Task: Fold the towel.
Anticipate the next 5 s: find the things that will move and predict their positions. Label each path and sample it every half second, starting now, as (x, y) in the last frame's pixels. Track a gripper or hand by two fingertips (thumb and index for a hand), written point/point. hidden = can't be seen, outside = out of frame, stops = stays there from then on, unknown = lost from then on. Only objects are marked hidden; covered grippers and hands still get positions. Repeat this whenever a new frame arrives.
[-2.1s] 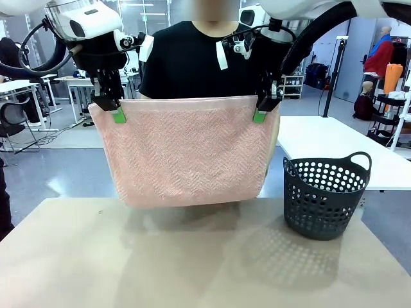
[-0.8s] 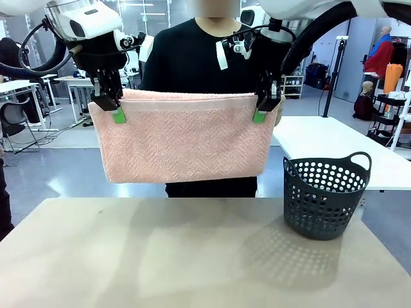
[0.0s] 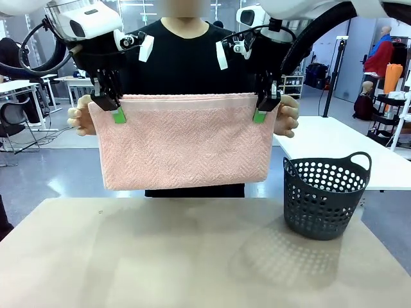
pink towel: (184, 141) (185, 141) (185, 141) (186, 141) (188, 135) (191, 139) (191, 141) (193, 152) (192, 181) (191, 203) (190, 225)
hand on the left: (95, 98)/(82, 112) (97, 99)/(98, 110) (98, 99)/(103, 110) (99, 98)/(104, 108) (101, 94)/(106, 105) (107, 97)/(108, 106) (108, 99)/(111, 108) (114, 115)/(116, 124) (120, 155)/(121, 164) (126, 180)/(119, 190) (132, 206)/(118, 215)
hand on the right: (276, 98)/(283, 110) (274, 98)/(276, 108) (273, 98)/(273, 107) (273, 98)/(273, 107) (277, 93)/(277, 102) (274, 95)/(271, 104) (277, 98)/(271, 107) (273, 112)/(270, 122) (266, 154)/(263, 163) (260, 176)/(261, 185) (253, 198)/(259, 207)
robot's left gripper: (122, 122)/(123, 121) (122, 122)/(123, 121) (123, 122)/(123, 121) (120, 125)/(125, 114) (118, 119)/(124, 104) (111, 87)/(118, 62) (113, 90)/(121, 65) (120, 102)/(129, 81) (122, 111)/(130, 92) (119, 107)/(127, 88) (98, 87)/(100, 69)
robot's right gripper: (257, 120)/(257, 121) (257, 120)/(257, 121) (257, 120)/(257, 121) (256, 114)/(258, 125) (257, 106)/(260, 120) (261, 64)/(264, 89) (258, 65)/(262, 91) (253, 82)/(257, 104) (254, 92)/(259, 112) (257, 89)/(262, 108) (280, 77)/(281, 96)

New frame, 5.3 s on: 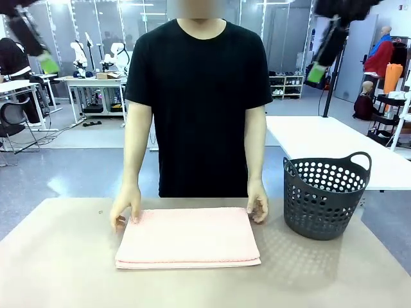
pink towel: (189, 238) (188, 235) (203, 231) (220, 229) (220, 231) (211, 242) (203, 252) (200, 255) stops
black perforated basket: (324, 197) (324, 197) (324, 197) (324, 197) (324, 197) (324, 197) (324, 197) (324, 197) (324, 197) (332, 152) (318, 124)
hand on the left: (136, 221)/(117, 231) (142, 221)/(124, 227) (187, 206)/(175, 222) (234, 197)/(229, 219) (224, 196)/(223, 213) (167, 191)/(164, 198) (160, 195)/(156, 204) (162, 198)/(157, 208) (169, 198)/(164, 209) (191, 200)/(185, 210) (234, 187)/(225, 193)
hand on the right: (249, 212)/(258, 221) (238, 212)/(249, 217) (237, 209)/(246, 213) (238, 203)/(246, 212) (234, 200)/(244, 214) (226, 216)/(240, 224) (230, 213)/(240, 224) (271, 179)/(270, 193) (294, 168)/(284, 181) (306, 135)/(296, 144) (300, 110)/(294, 123)
robot's left gripper: (52, 72)/(47, 57) outside outside outside outside outside outside outside outside outside (30, 117)/(7, 114)
robot's right gripper: (320, 63)/(315, 80) (383, 67)/(360, 76) (382, 77)/(357, 84) (384, 74)/(359, 82) stops

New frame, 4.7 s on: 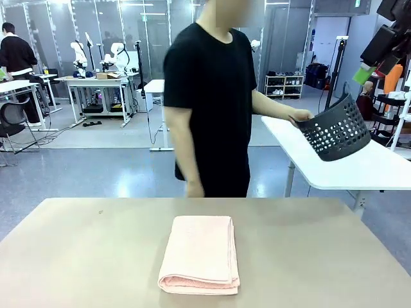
black perforated basket: (336, 129) (312, 122) (317, 121) (322, 122) stops
hand on the left: (202, 201)/(195, 210) (248, 181)/(238, 185) (258, 175)/(248, 179) (258, 175)/(246, 178) (268, 179)/(256, 182) (274, 184)/(263, 187) (283, 186)/(272, 190) (285, 173)/(275, 178) (275, 153)/(266, 158) (264, 158)/(255, 163) (266, 158)/(258, 163)
hand on the right: (311, 118)/(301, 126) (297, 108)/(293, 121) (303, 107)/(296, 123) (304, 104)/(297, 126) outside outside outside outside outside outside outside
robot's left gripper: outside (56, 146)/(34, 145) (93, 194)/(72, 199) (123, 211)/(104, 220) (149, 221)/(132, 231) (160, 226)/(144, 238) (170, 235)/(156, 250) (182, 236)/(169, 252) (189, 243)/(185, 248) (188, 245)/(188, 245) (187, 240)/(185, 242)

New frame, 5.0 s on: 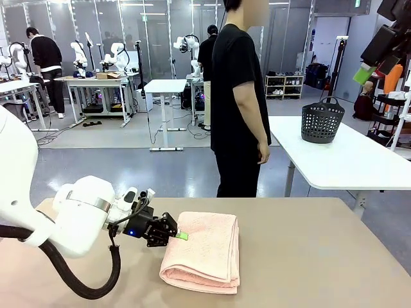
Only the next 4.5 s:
pink towel: (203, 253) (183, 250) (162, 248) (142, 246) (94, 248) (53, 250) (48, 249) stops
hand on the left: (266, 158)/(258, 163) (267, 161)/(259, 166) (268, 163)/(259, 168) (269, 166)/(259, 171) (272, 165)/(262, 170) stops
robot's left gripper: (187, 240)/(185, 242) (186, 240)/(185, 242) (181, 240)/(179, 242) (127, 233)/(125, 235) (75, 233)/(73, 234) (37, 241)/(35, 243) (33, 233)/(20, 240) (28, 231)/(9, 237) (26, 234)/(5, 241) (26, 233)/(5, 240)

